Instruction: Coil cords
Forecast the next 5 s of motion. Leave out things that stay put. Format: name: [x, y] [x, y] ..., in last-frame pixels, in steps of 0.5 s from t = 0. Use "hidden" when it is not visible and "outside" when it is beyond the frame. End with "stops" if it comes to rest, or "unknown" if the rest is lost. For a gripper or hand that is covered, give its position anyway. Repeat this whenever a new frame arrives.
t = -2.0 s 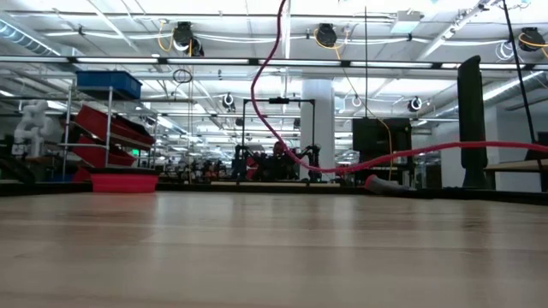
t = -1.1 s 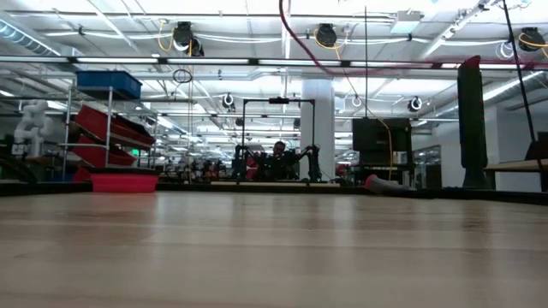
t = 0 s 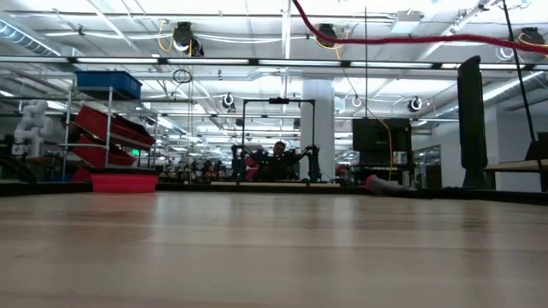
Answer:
red cord: [409, 40] [409, 39] [404, 39] [402, 44] [400, 49] [398, 51] [398, 52] [397, 56] [396, 57] [400, 50] [397, 57]

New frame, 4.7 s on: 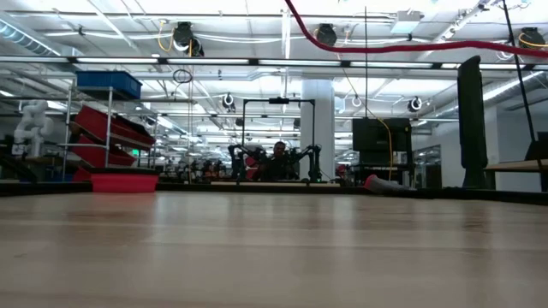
red cord: [401, 49] [394, 63] [398, 73] [420, 68] hidden hidden hidden hidden [451, 204] [455, 202] [462, 198]

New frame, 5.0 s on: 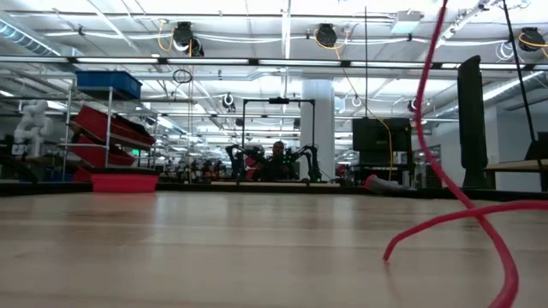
red cord: [462, 198] [502, 147] [441, 156] [420, 194] [424, 197] [428, 197] [451, 192] [447, 177] [377, 178] [287, 189] [268, 189]

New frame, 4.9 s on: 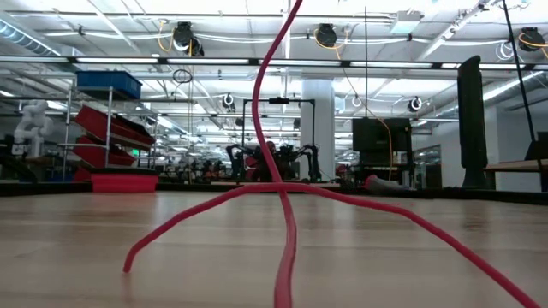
red cord: [287, 190] [193, 184] [228, 174] [264, 164] [300, 154] [308, 155] [317, 157] [325, 158] [321, 158] [320, 156] [351, 150]

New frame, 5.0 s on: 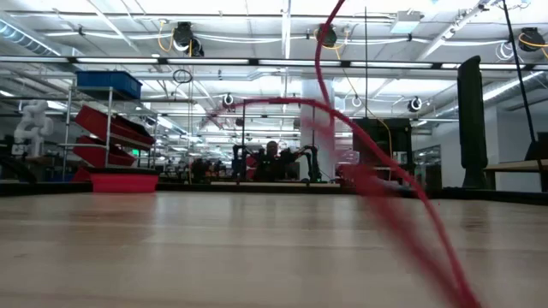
red cord: [351, 150] [376, 146] [380, 130] [378, 110] [377, 90] [373, 79] [374, 69] [396, 65] [429, 63] [428, 59] [390, 97]

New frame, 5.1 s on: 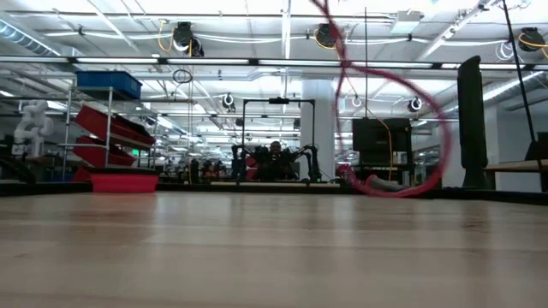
red cord: [381, 107] [315, 134] [283, 160] [272, 187] [266, 195] [265, 195] [265, 195] [265, 194] [265, 193] [264, 189] [258, 178]

